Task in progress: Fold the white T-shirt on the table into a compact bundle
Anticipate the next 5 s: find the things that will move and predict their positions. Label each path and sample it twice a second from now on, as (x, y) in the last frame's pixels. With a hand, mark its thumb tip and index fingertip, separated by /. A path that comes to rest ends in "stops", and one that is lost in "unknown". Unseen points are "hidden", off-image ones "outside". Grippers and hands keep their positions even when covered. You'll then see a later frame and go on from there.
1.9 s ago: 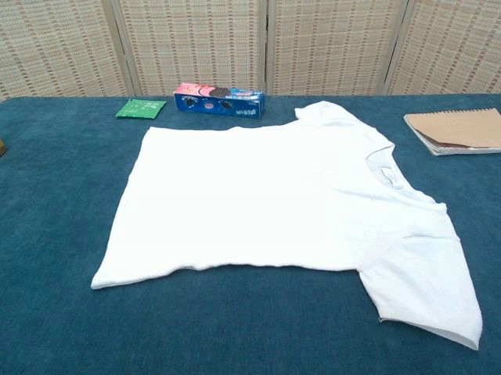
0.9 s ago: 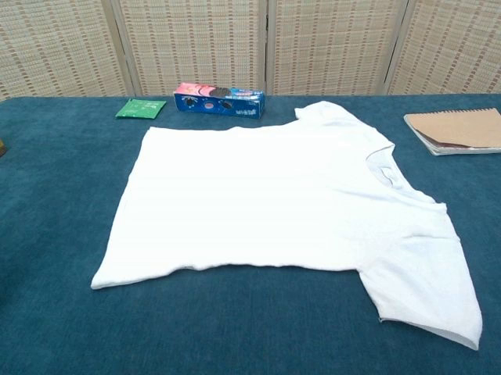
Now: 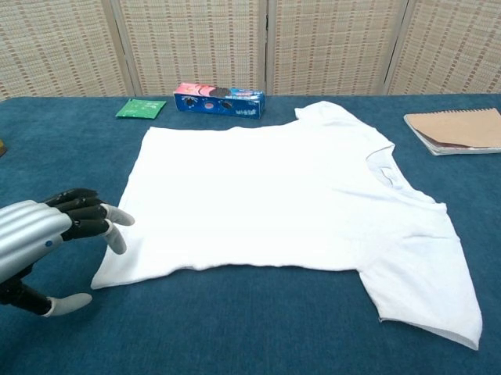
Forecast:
white T-shirt: (288, 208) (288, 208) (288, 208) (288, 208) (288, 208) (288, 208) (288, 208) (288, 208) (287, 206) (287, 205) (280, 200)
left robot hand: (90, 298)/(122, 252) (108, 293)/(129, 255) (111, 286)/(125, 261) (114, 272)/(122, 262) (113, 262)/(119, 261) (108, 263)/(115, 261) (108, 262)/(114, 261) (106, 261)/(112, 259) (104, 259)/(110, 257) (94, 238)/(103, 237) (49, 218)/(60, 216)
right robot hand: outside outside outside outside outside (498, 301)/(485, 263) (488, 300)/(454, 265) (467, 293)/(438, 262) (456, 276)/(450, 271) (451, 270)/(444, 264) (445, 249)/(434, 243)

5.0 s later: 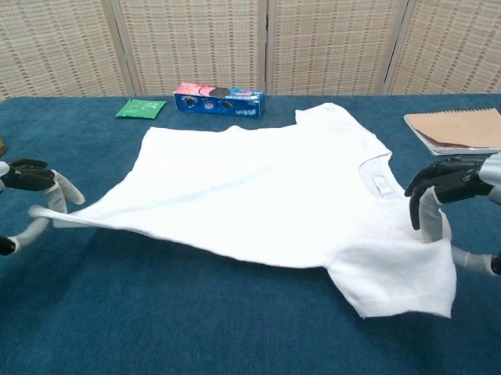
white T-shirt: (280, 200) (282, 207) (279, 224) (276, 252) (273, 258) (265, 268) (256, 265) (258, 264) (261, 260) (261, 253) (257, 248)
left robot hand: (49, 218)/(60, 216) (0, 233)/(0, 228) outside outside outside outside (7, 240)/(9, 232) (45, 221)/(51, 219) (70, 209)/(79, 208) (78, 201)/(88, 199) (81, 198)/(90, 196)
right robot hand: (445, 249)/(434, 243) (489, 241)/(478, 234) outside outside outside outside (496, 241)/(493, 233) (472, 223)/(462, 217) (452, 205)/(439, 200) (447, 193)/(436, 187) (439, 186)/(429, 181)

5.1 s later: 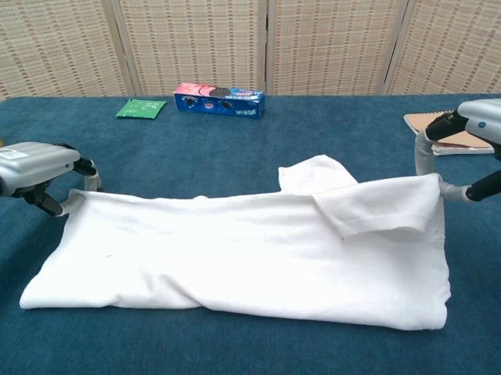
white T-shirt: (255, 248) (254, 248) (251, 247) (243, 243) (239, 240) stops
left robot hand: (82, 198)/(90, 196) (63, 202)/(93, 147) (35, 189)/(60, 123) (12, 188)/(36, 116) (2, 190)/(25, 115) (0, 190)/(23, 114) (0, 187)/(16, 112) (0, 178)/(12, 102) (9, 170)/(26, 103) (33, 165)/(54, 126) (64, 175)/(81, 149)
right robot hand: (436, 185)/(426, 180) (423, 186)/(414, 182) (399, 173)/(390, 168) (388, 166)/(379, 161) (375, 161)/(367, 156) (371, 160)/(362, 155) (366, 162)/(337, 125) (366, 150)/(345, 91) (397, 132)/(376, 67) (463, 111)/(434, 55) outside

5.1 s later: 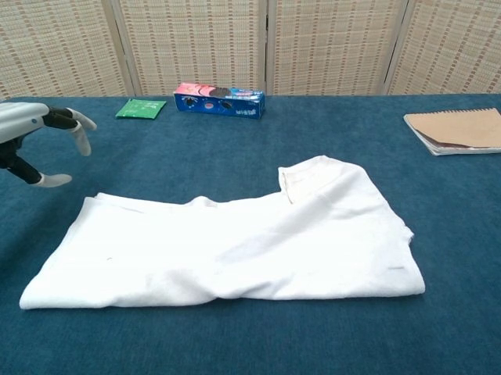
left robot hand: (70, 178)/(87, 154) (88, 206)/(100, 189) (93, 207)/(100, 199) (93, 210)/(99, 204) (95, 208)/(102, 202) (95, 199)/(101, 195) (89, 190)/(95, 185) (71, 189)/(84, 173) (42, 185)/(70, 148) (12, 190)/(40, 152) (2, 200)/(31, 162)
right robot hand: outside outside outside outside outside outside outside outside outside (495, 269)/(485, 225) (460, 298)/(422, 261)

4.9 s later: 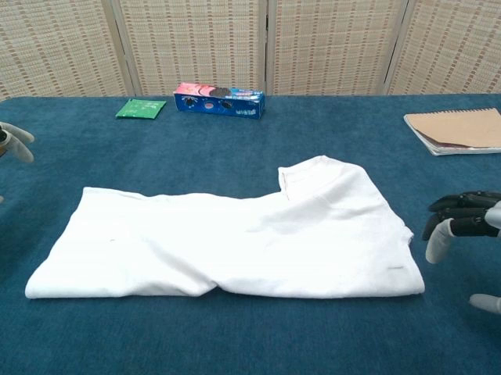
left robot hand: (2, 199)/(32, 161) (0, 202)/(26, 164) (0, 203)/(25, 165) (0, 202)/(26, 164) (0, 199)/(25, 159) (0, 194)/(20, 152) (7, 204)/(37, 162) (42, 227)/(86, 180) (67, 236)/(112, 192) (62, 238)/(106, 194) (66, 241)/(110, 197)
right robot hand: (470, 298)/(431, 261) (426, 295)/(396, 265) (415, 292)/(401, 276) (427, 286)/(423, 275) (450, 286)/(424, 247) (470, 294)/(398, 190) outside outside outside outside outside

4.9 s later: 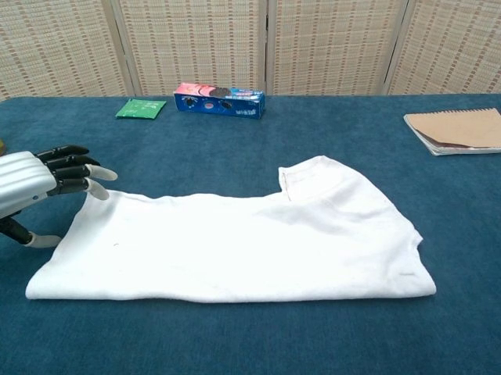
white T-shirt: (241, 238) (241, 238) (242, 238) (242, 238) (246, 235) (243, 227) (215, 220) (163, 222) (146, 224) (167, 227) (205, 235)
left robot hand: (63, 241)/(106, 198) (75, 238)/(112, 201) (84, 230)/(102, 214) (91, 225)/(101, 217) (116, 204)/(129, 197) (127, 162)/(143, 156) (49, 147)/(66, 140) outside (0, 145)/(0, 138) (85, 160)/(100, 159) (174, 183)/(189, 182)

